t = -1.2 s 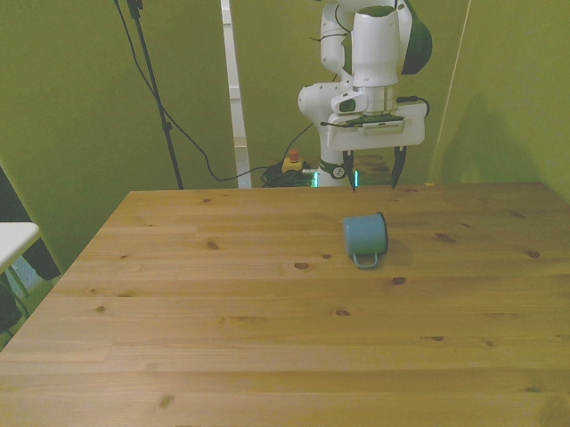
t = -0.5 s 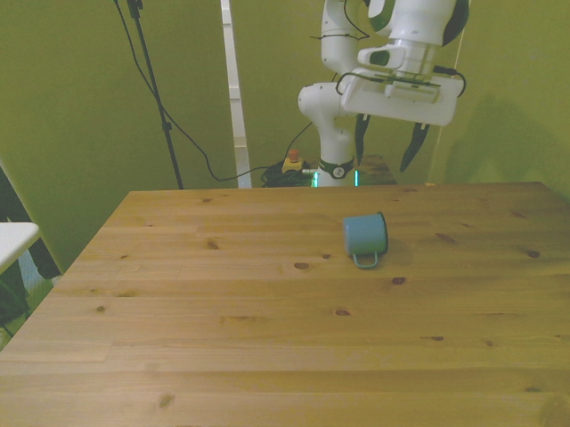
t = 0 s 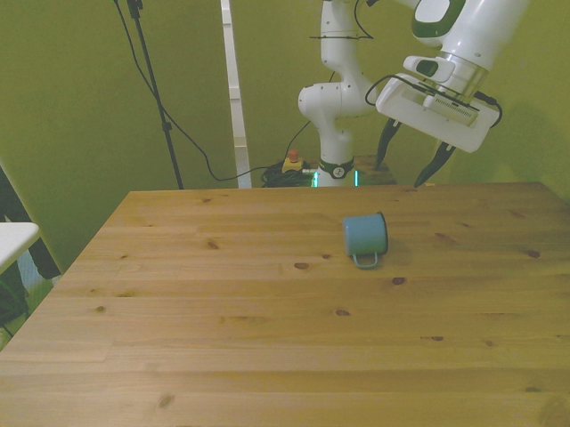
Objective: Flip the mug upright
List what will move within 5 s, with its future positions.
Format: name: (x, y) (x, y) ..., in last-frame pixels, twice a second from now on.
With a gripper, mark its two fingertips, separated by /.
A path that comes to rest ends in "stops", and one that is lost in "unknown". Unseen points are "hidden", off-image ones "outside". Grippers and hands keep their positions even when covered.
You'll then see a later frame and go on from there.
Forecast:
blue enamel mug: (366, 238) (366, 238) (366, 238) (366, 238) (366, 238) (366, 238) (366, 238) (366, 238) (366, 238) (365, 239) (371, 226)
gripper: (377, 166)/(414, 181) (380, 171)/(412, 193) (379, 181)/(409, 203) (381, 183)/(409, 206) (376, 187)/(402, 213) (371, 203)/(396, 230) (357, 206)/(381, 234) (350, 207)/(373, 236) (344, 210)/(367, 239) (347, 219)/(361, 235) (353, 225)/(357, 231)

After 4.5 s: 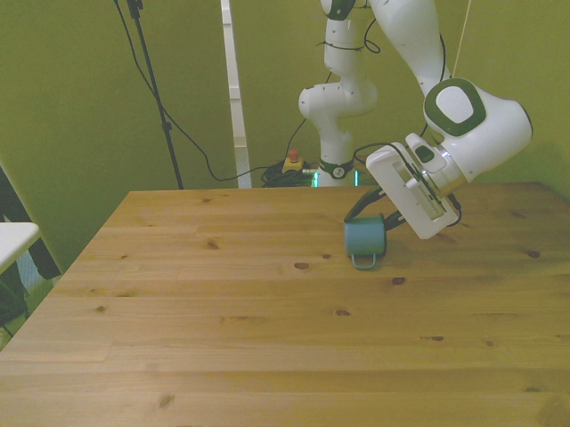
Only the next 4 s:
blue enamel mug: (365, 239) (371, 226) (377, 213) (383, 235) (388, 265) (393, 295) (393, 300) (387, 300) (379, 300)
gripper: (347, 219)/(361, 235) (353, 225)/(357, 231) (353, 212)/(353, 212) (349, 243)/(349, 243) (370, 292)/(370, 292) (364, 305)/(364, 305) (366, 305)/(366, 305) (346, 297)/(356, 299) (316, 226)/(349, 229)

